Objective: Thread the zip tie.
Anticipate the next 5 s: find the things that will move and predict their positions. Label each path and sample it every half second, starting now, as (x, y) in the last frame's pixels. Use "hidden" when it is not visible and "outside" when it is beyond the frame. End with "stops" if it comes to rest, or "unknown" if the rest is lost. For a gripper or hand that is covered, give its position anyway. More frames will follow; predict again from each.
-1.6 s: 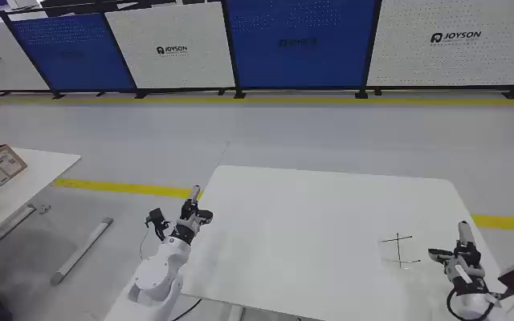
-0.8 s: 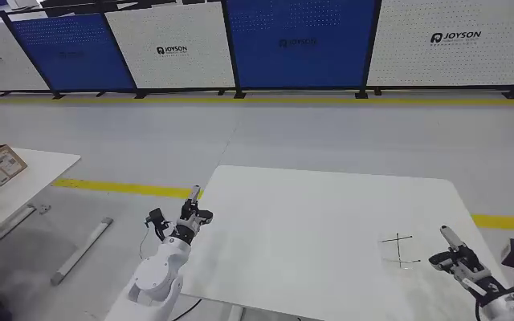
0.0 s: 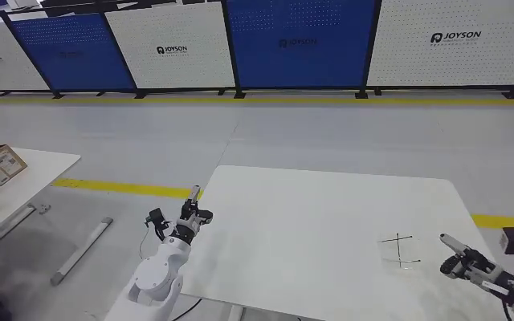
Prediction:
robot's right gripper: (447, 252) (446, 257) (436, 260) (424, 260) (434, 260) (425, 268) (433, 260) (427, 260) (425, 254) stops

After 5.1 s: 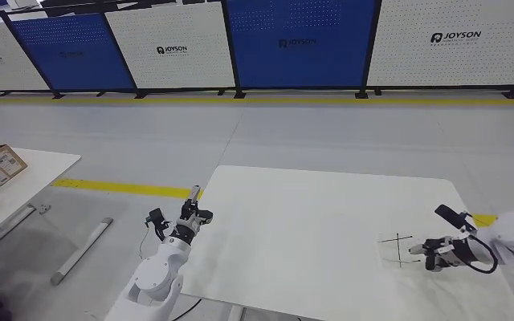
robot's right gripper: (422, 256) (422, 257) (423, 259) (424, 259) (424, 259) (422, 259) (422, 258) (424, 259) (426, 255) (430, 259) (436, 257)

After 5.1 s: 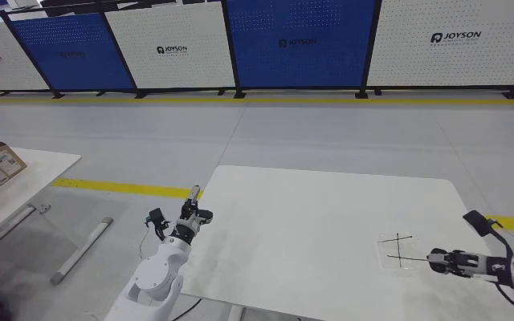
black zip tie: (408, 258) (401, 256) (379, 257) (371, 250) (355, 238) (347, 234) (340, 222) (334, 214) (330, 215) (329, 216) (325, 215)
robot's right gripper: (435, 259) (429, 256) (398, 254) (396, 253) (374, 233) (370, 233) (356, 212) (355, 214) (347, 217) (347, 217) (342, 213)

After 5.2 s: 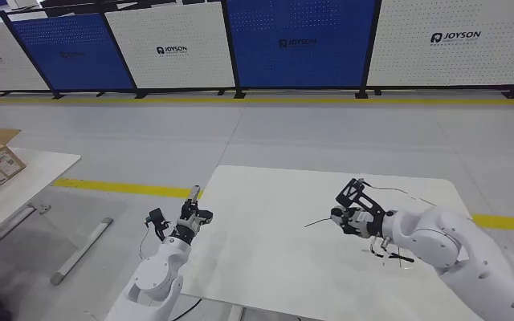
black zip tie: (320, 221) (319, 221) (317, 214) (315, 210) (312, 206) (311, 205) (311, 206) (312, 202) (308, 205) stops
robot's right gripper: (336, 217) (336, 217) (329, 213) (328, 213) (326, 206) stops

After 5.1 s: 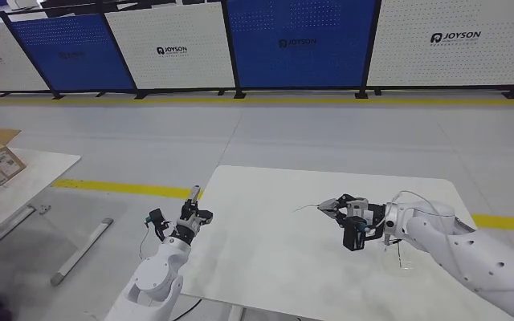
black zip tie: (308, 205) (308, 205) (300, 207) (292, 208) (288, 209) (278, 214) stops
robot's left gripper: (201, 201) (220, 209) (233, 219) (243, 225) (247, 222) (259, 215) (261, 215) (258, 212) (260, 211) (267, 216) (270, 215)
robot's right gripper: (324, 207) (324, 207) (324, 207) (307, 209) (302, 209) (287, 216) stops

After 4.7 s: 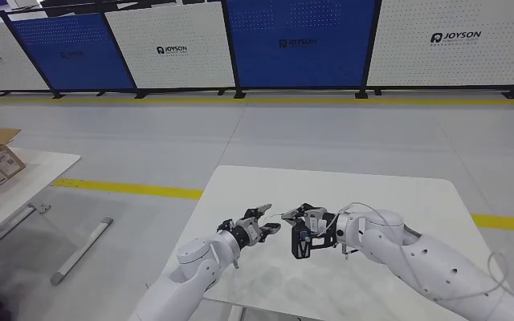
black zip tie: (275, 215) (274, 215) (273, 216) (268, 213) (266, 211) (264, 213) (263, 216) (263, 216) (266, 220) (267, 222) (269, 223)
robot's right gripper: (287, 216) (287, 216) (287, 216) (291, 214) (315, 214) (316, 215) (311, 215) (310, 215) (314, 224) (314, 229) (311, 229)

